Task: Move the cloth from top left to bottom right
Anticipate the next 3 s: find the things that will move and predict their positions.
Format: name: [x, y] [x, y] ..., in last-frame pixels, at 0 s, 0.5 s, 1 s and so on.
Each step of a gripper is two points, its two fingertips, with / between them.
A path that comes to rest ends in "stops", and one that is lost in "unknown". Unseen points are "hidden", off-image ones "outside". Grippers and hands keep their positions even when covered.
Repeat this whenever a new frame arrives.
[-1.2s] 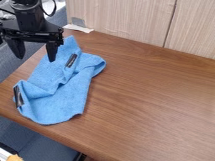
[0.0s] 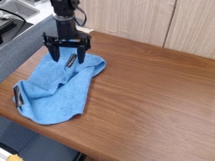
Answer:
blue cloth: [59, 84] [59, 84] [60, 83] [85, 102] [110, 121] [109, 126] [109, 126]
black robot gripper: [56, 62]/[81, 64] [59, 72]/[82, 73] [62, 72]/[84, 72] [89, 90]/[112, 96] [115, 108]/[140, 119] [116, 112]/[141, 124] [115, 97]/[142, 108]

